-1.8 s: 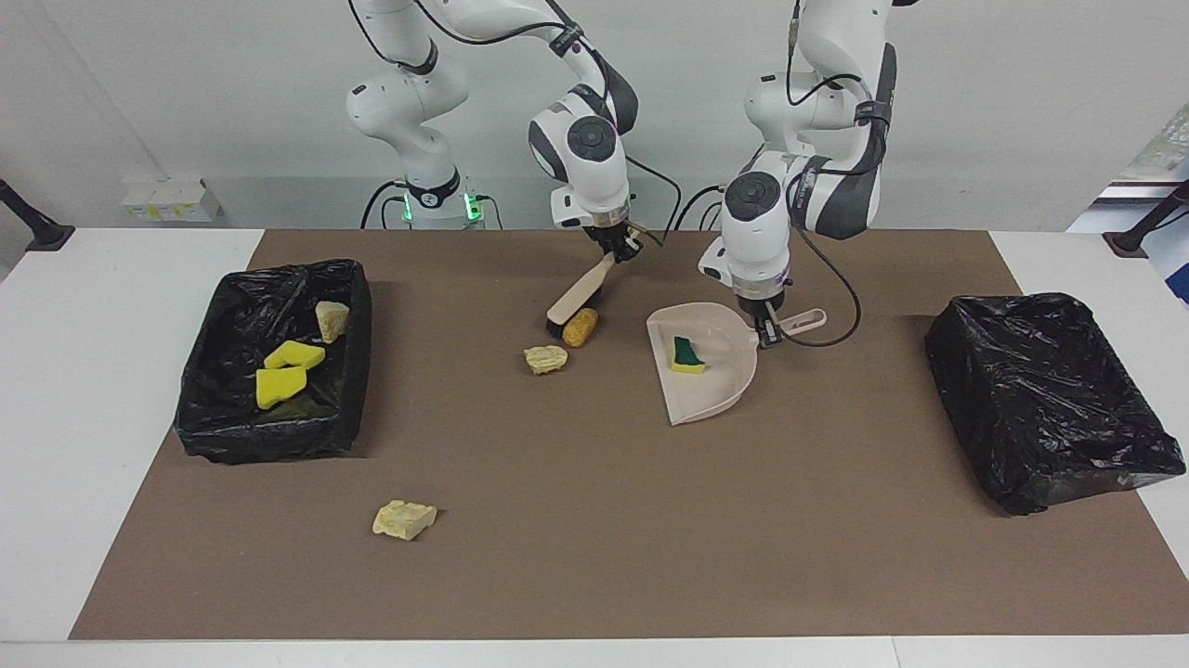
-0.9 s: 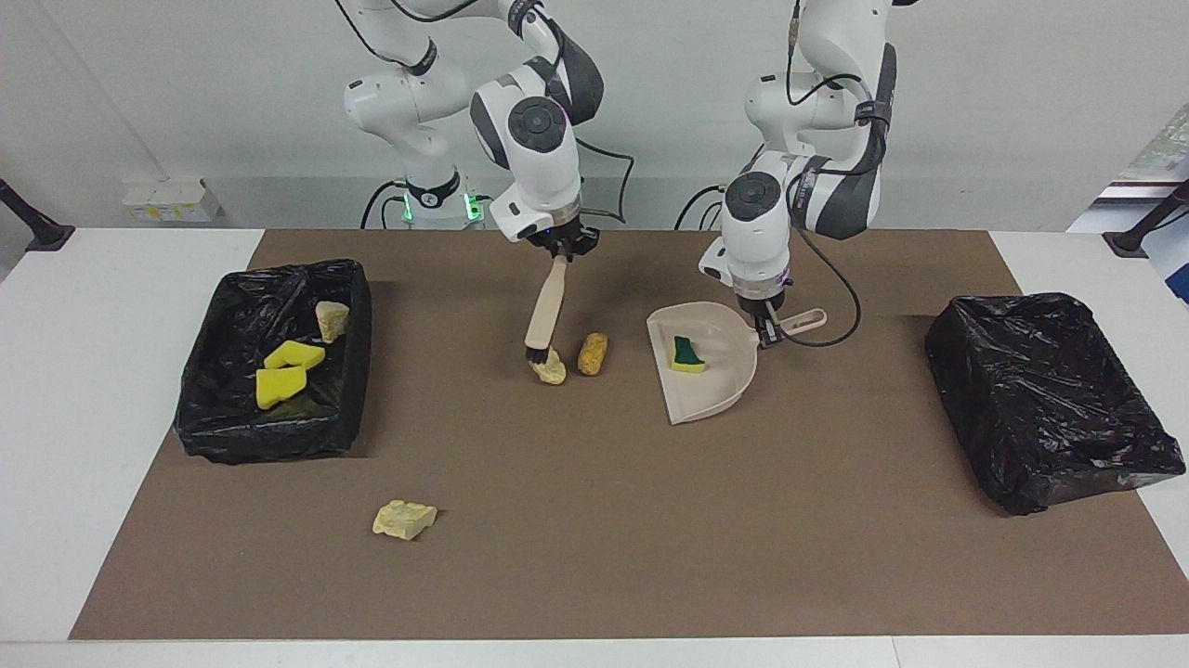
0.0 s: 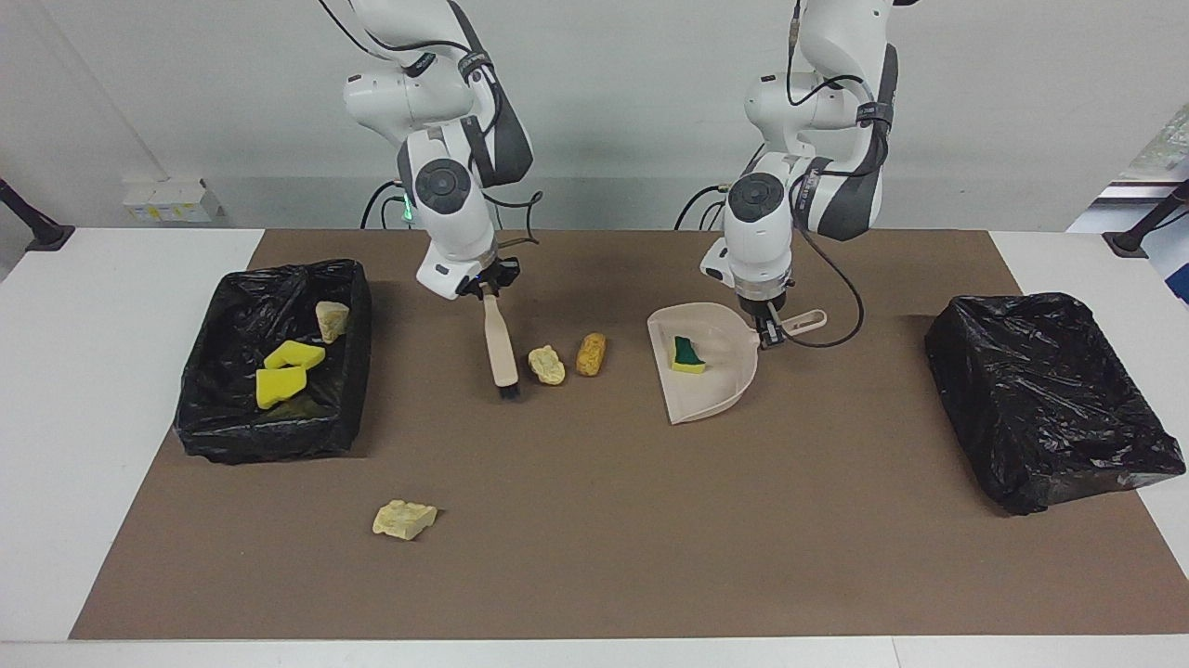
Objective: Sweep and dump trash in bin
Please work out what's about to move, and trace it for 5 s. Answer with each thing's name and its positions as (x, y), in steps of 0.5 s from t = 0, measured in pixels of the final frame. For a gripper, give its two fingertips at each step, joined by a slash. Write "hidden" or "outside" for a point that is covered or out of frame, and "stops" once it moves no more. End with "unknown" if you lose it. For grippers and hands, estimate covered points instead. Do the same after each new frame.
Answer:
beige hand brush: (500, 341) (590, 336) (639, 328) (649, 323) (556, 336) (433, 387) (379, 469) (438, 491) (536, 445) (573, 423) (590, 417)
beige dustpan: (708, 358) (708, 358) (710, 359) (711, 360) (711, 363) (710, 387) stops
green and yellow sponge: (687, 354) (687, 354) (710, 352) (725, 351) (725, 354) (726, 374) stops
brown bread roll: (591, 353) (640, 340) (679, 330) (702, 325) (702, 328) (696, 350) stops
small pale yellow scrap: (546, 366) (619, 353) (669, 351) (697, 351) (697, 354) (697, 379) (693, 386) (693, 382) stops
large pale yellow scrap: (403, 520) (403, 520) (403, 520) (403, 520) (403, 520) (403, 520) (407, 520) (451, 520) (562, 469) (622, 441) (643, 432)
robot's left gripper: (760, 334)/(765, 347) (760, 334)/(765, 348) (762, 334)/(767, 348) (763, 335)/(768, 348) (764, 337)/(769, 351) (763, 351)/(772, 364) (759, 358)/(768, 371) (758, 356)/(767, 369) stops
robot's right gripper: (485, 297)/(498, 295) (570, 298)/(583, 295) (658, 283)/(670, 280) (645, 281)/(657, 278) (555, 284)/(568, 283) (438, 328)/(453, 329) (370, 412)/(386, 412) (417, 438)/(432, 436) (535, 388)/(548, 383) (537, 376)/(550, 371) (554, 380)/(567, 375)

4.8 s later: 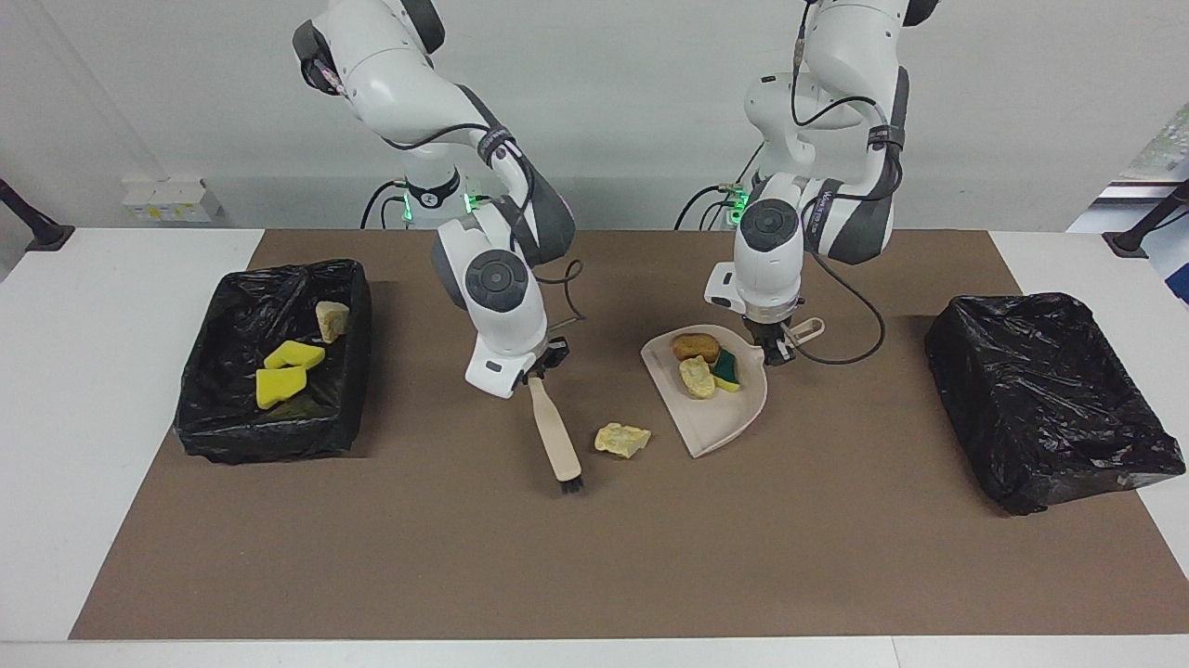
beige hand brush: (554, 429) (646, 392) (641, 386) (623, 380) (574, 358) (599, 319) (647, 293) stops
beige dustpan: (710, 386) (710, 386) (717, 381) (732, 375) (818, 351) (970, 315) (1074, 310) (1100, 335) (1126, 325) (1109, 317) (999, 338)
green and yellow sponge: (725, 371) (726, 371) (738, 362) (756, 351) (844, 327) (994, 286) (1098, 276) (1101, 302) (1070, 323) (1057, 332) hidden
brown bread roll: (695, 347) (695, 347) (706, 343) (724, 338) (806, 315) (945, 280) (1041, 278) (1046, 302) (1003, 321) (981, 330) (982, 330)
small pale yellow scrap: (697, 377) (697, 375) (711, 368) (732, 360) (817, 337) (966, 300) (1070, 295) (1074, 323) (1032, 331) (1009, 330) hidden
large pale yellow scrap: (622, 440) (693, 414) (713, 405) (734, 397) (822, 375) (986, 338) (1098, 332) (1093, 364) (1051, 382) (1029, 392) (1029, 392)
robot's left gripper: (760, 349)/(769, 362) (760, 348)/(769, 361) (764, 349)/(771, 363) (783, 352)/(789, 367) (869, 330)/(875, 345) (1038, 281)/(1051, 294) (1145, 272)/(1161, 285) (1179, 293)/outside outside outside (1077, 289)/(1091, 306)
robot's right gripper: (526, 381)/(539, 376) (609, 355)/(621, 349) (644, 324)/(655, 318) (596, 335)/(608, 330) (537, 309)/(551, 306) (581, 267)/(594, 265) (631, 252)/(643, 251) (633, 250)/(645, 250) (631, 244)/(662, 243) (589, 240)/(639, 236) (498, 264)/(555, 254)

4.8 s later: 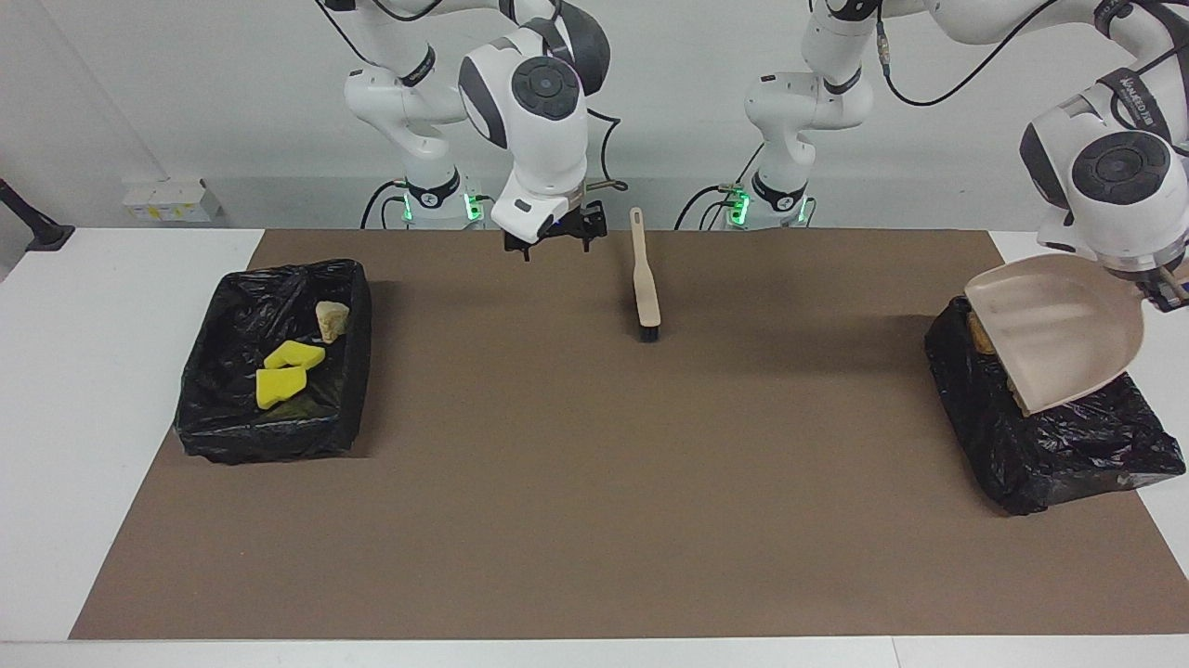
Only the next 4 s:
beige dustpan: (1059, 327) (910, 355) (775, 386) (710, 416) (680, 439) (667, 451) stops
robot's left gripper: (1146, 277)/(1159, 294) (967, 299)/(983, 313) (799, 323)/(817, 331) (719, 347)/(737, 351) (666, 376)/(684, 377) (652, 392)/(681, 393) (698, 375)/(754, 371) (828, 287)/(889, 284) (921, 220)/(986, 221)
robot's right gripper: (529, 257)/(583, 249) (435, 284)/(494, 270) (404, 296)/(465, 283) (327, 319)/(392, 317) (247, 272)/(312, 279) (258, 253)/(320, 259) (272, 252)/(334, 256) (280, 260)/(346, 263) (280, 260)/(345, 263)

